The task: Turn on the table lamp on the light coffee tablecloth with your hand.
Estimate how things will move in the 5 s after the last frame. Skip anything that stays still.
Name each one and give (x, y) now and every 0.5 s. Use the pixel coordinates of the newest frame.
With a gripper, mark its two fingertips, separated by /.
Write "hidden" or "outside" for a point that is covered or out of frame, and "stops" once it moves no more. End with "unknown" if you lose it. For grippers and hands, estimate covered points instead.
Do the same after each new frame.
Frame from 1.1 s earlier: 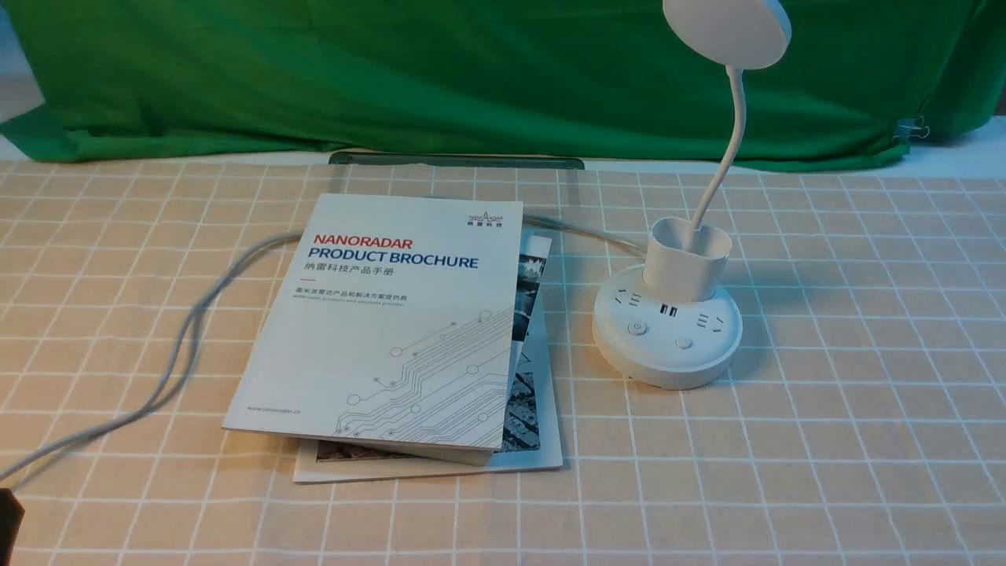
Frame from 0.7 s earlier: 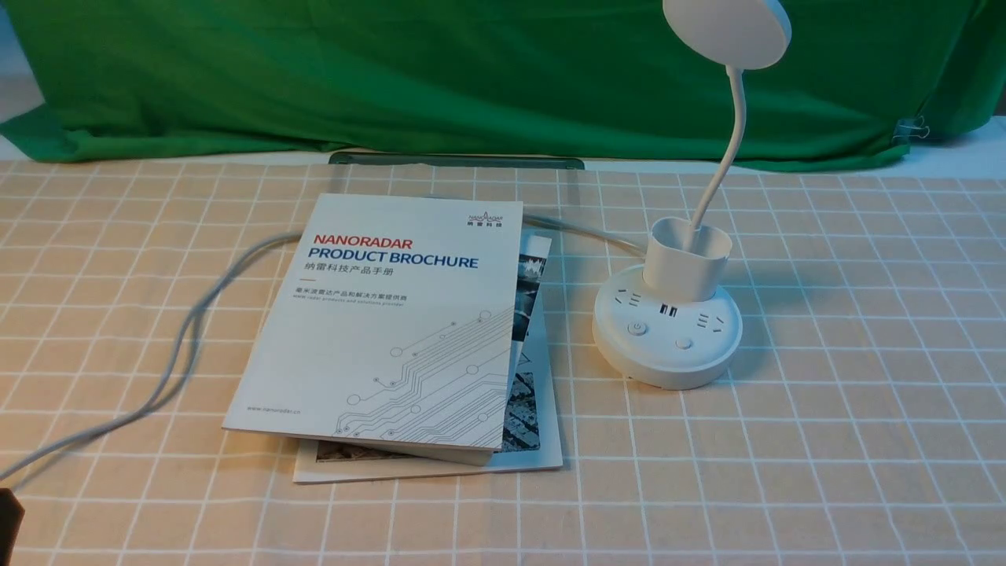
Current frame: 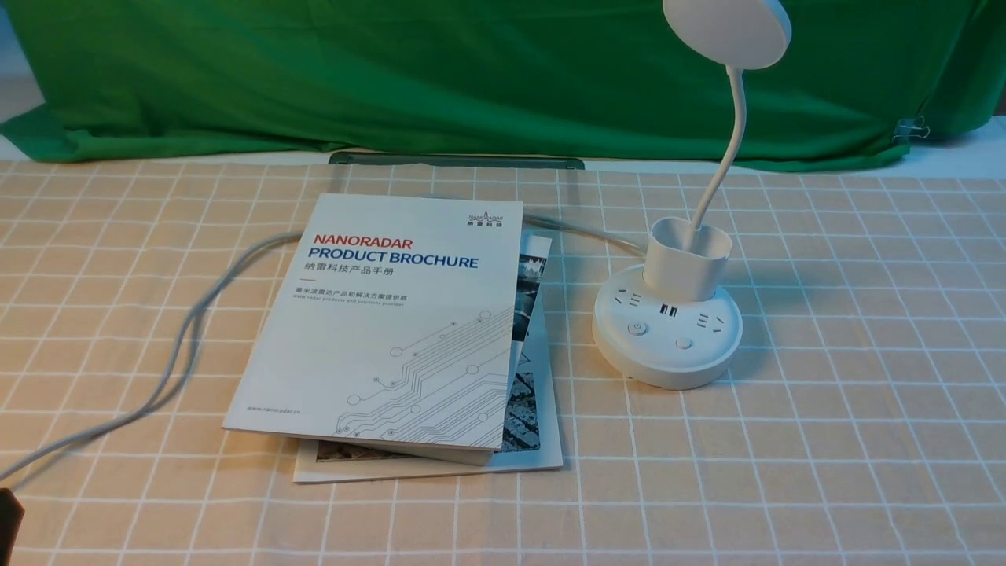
robot's right gripper: outside outside outside outside (763, 306)/(766, 303) (697, 329)/(699, 326) (683, 331)/(686, 329) (679, 330)/(681, 328) (684, 322)/(687, 320) (686, 337)/(689, 335) (685, 341)/(687, 339)

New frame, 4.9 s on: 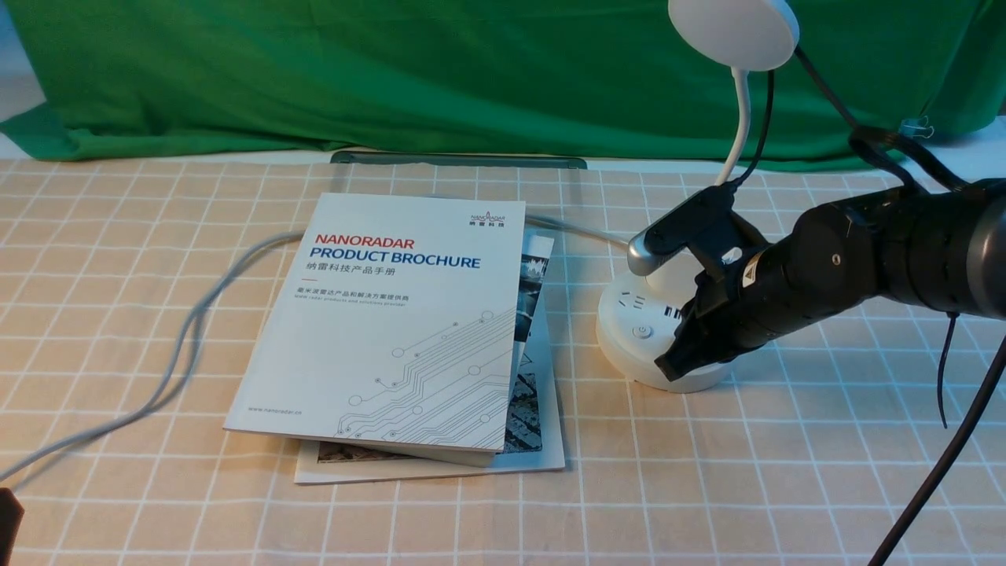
robot's right gripper: (685, 341)/(688, 339) (702, 292)/(705, 290) (878, 277)/(882, 274) outside outside outside outside stops

